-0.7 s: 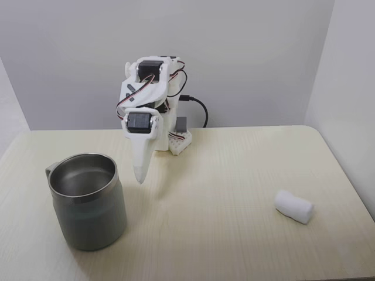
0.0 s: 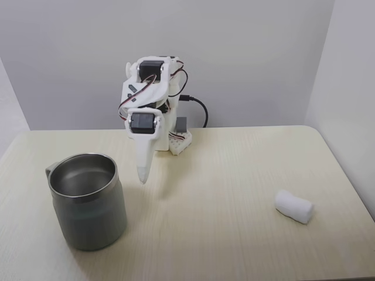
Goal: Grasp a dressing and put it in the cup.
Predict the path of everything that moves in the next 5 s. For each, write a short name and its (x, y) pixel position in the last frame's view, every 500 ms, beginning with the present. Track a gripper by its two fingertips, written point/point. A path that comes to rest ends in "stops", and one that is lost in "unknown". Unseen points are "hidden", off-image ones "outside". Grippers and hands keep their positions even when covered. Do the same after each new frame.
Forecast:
white rolled gauze dressing: (294, 207) (294, 207) (294, 207) (294, 207) (294, 207) (294, 207) (293, 208) (298, 202) (308, 167) (265, 97) (133, 89)
white robot gripper: (144, 181)/(144, 183) (154, 150)/(154, 154) (167, 123)/(172, 127) (218, 140)/(239, 140) (253, 169)/(288, 161) (272, 200)/(312, 186) (280, 219)/(311, 206) (291, 211)/(311, 202) (302, 178)/(321, 170) (259, 107)/(276, 102) (131, 96)/(128, 98)

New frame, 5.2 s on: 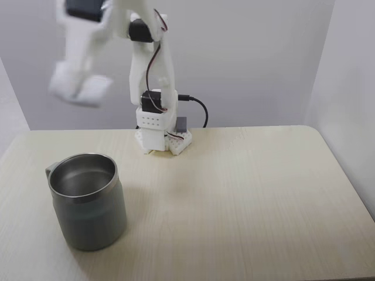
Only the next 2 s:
white rolled gauze dressing: (81, 85) (76, 127) (73, 155) hidden hidden
white robot gripper: (79, 91)/(69, 97) (75, 132)/(66, 138) (73, 159)/(65, 166) (76, 157)/(65, 168) (79, 157)/(68, 166)

